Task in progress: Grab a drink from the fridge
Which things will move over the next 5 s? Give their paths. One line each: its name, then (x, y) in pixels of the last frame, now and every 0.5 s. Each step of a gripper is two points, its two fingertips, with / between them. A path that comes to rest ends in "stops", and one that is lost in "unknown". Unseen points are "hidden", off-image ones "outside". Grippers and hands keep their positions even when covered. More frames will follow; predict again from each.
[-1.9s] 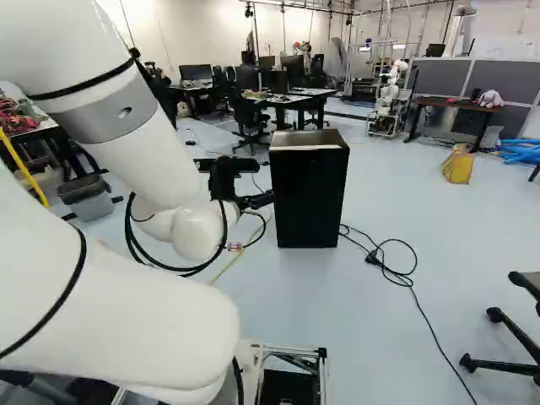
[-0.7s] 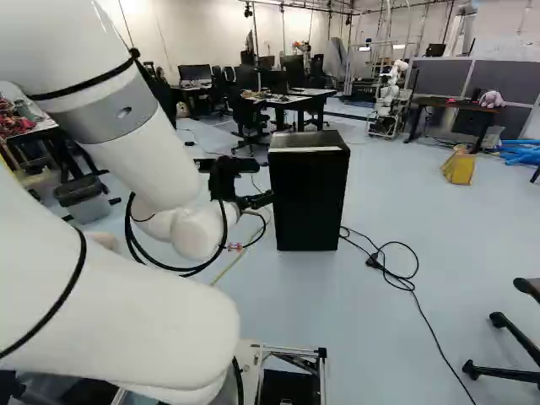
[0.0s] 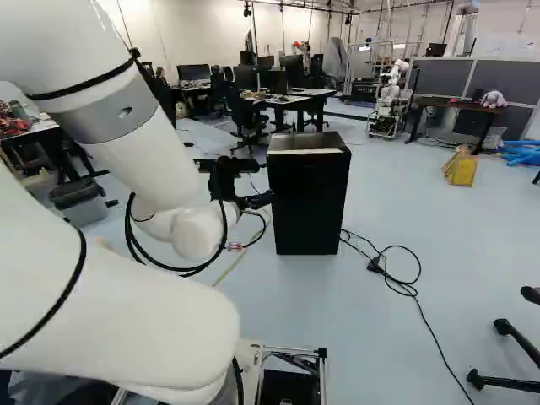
black mini fridge door: (308, 203) (308, 206) (307, 209) (307, 214) (307, 219) (310, 221) (313, 223) stops

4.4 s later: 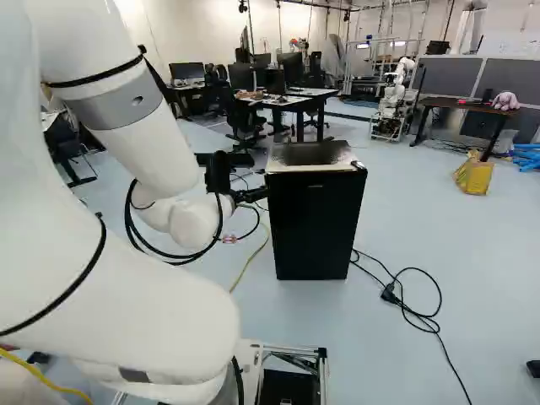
black gripper with orange fingertips: (222, 184)/(268, 188) (225, 182)/(267, 188) (228, 180)/(267, 187) (230, 178)/(266, 186) (240, 179)/(273, 188) (246, 182)/(278, 190) (246, 184)/(276, 192) (246, 182)/(275, 190) (249, 180)/(277, 190) (253, 177)/(279, 189) (256, 175)/(280, 188)

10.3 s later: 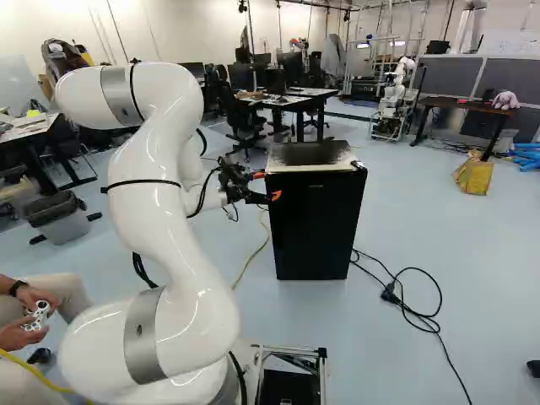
black mini fridge door: (315, 224) (315, 225) (315, 226) (315, 229) (315, 231) (315, 233) (315, 232) (315, 232) (315, 231) (316, 235) (317, 237)
black gripper with orange fingertips: (266, 175)/(281, 192) (266, 175)/(282, 194) (267, 176)/(283, 196) (269, 177)/(283, 197) (269, 178)/(283, 198) (268, 181)/(283, 200) (268, 184)/(283, 202) (267, 186)/(283, 205) (267, 189)/(283, 208) (268, 192)/(285, 213) (270, 197)/(287, 217)

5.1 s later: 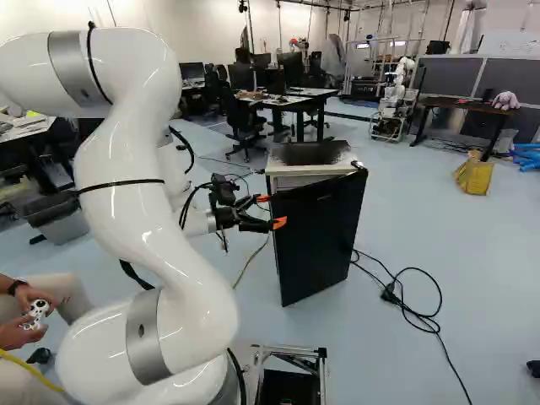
black mini fridge door: (317, 238) (320, 241) (324, 246) (328, 251) (330, 254) (331, 256) (333, 256) (340, 259) (349, 262) (362, 264) (375, 264)
black gripper with orange fingertips: (271, 198)/(287, 219) (276, 204)/(291, 227) (284, 213)/(299, 238) (291, 223)/(306, 250) (292, 229)/(306, 258) (296, 224)/(304, 255) (314, 221)/(314, 258) (335, 222)/(327, 259) (356, 223)/(341, 261) (376, 225)/(356, 262) (397, 225)/(372, 262)

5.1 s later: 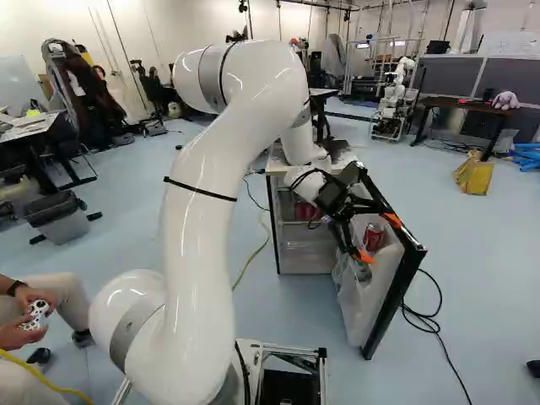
black mini fridge door: (377, 264) (388, 262) stops
black gripper with orange fingertips: (401, 225)/(375, 262) (423, 226)/(391, 262) (427, 226)/(398, 263) (415, 221)/(399, 260) (398, 207)/(400, 247) (372, 198)/(387, 233) (351, 193)/(372, 221) (333, 190)/(358, 210) (311, 189)/(343, 204) (294, 192)/(330, 203) (280, 197)/(320, 204)

